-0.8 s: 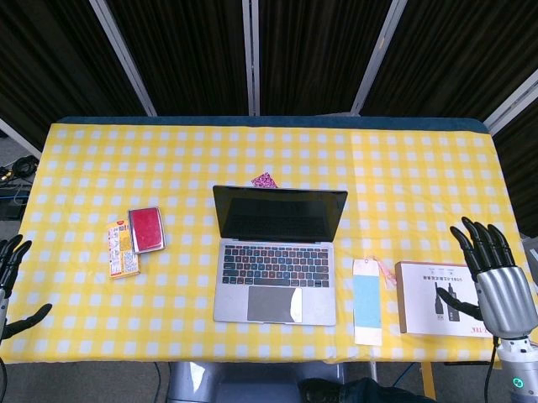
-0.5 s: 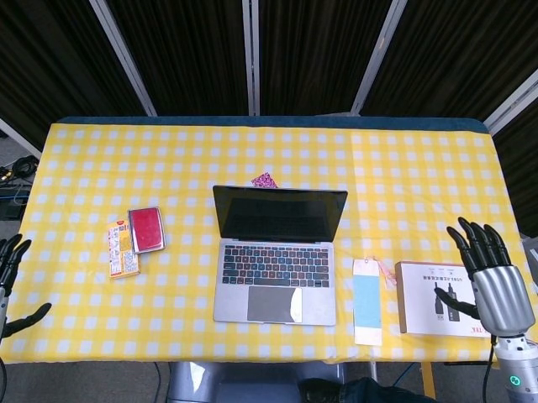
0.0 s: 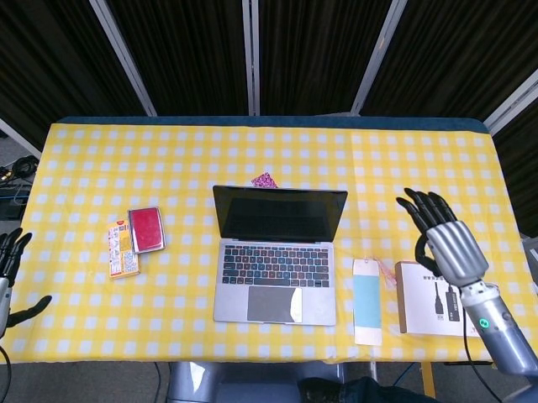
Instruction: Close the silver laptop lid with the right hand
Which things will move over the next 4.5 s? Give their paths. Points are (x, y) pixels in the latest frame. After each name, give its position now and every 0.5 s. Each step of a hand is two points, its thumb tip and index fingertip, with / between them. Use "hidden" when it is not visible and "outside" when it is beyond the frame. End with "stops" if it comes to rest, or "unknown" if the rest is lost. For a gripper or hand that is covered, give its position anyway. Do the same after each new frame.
silver laptop: (277, 254) (277, 254) (277, 254) (277, 258) (275, 271) (274, 282) stops
left robot hand: (50, 297)/(31, 234) (52, 292)/(34, 230) (53, 288)/(35, 226) (54, 289)/(36, 227) (55, 291)/(38, 228) (56, 293)/(41, 230) (59, 293)/(44, 231) (61, 294)/(47, 232) (61, 295)/(47, 232) (57, 291)/(41, 230)
right robot hand: (421, 238)/(398, 199) (363, 202)/(338, 171) (322, 188)/(297, 162) (310, 209)/(284, 185) (305, 243)/(274, 222) (308, 281)/(276, 264) (317, 300)/(286, 285) (320, 304)/(293, 291) (321, 291)/(293, 275) (366, 268)/(350, 221)

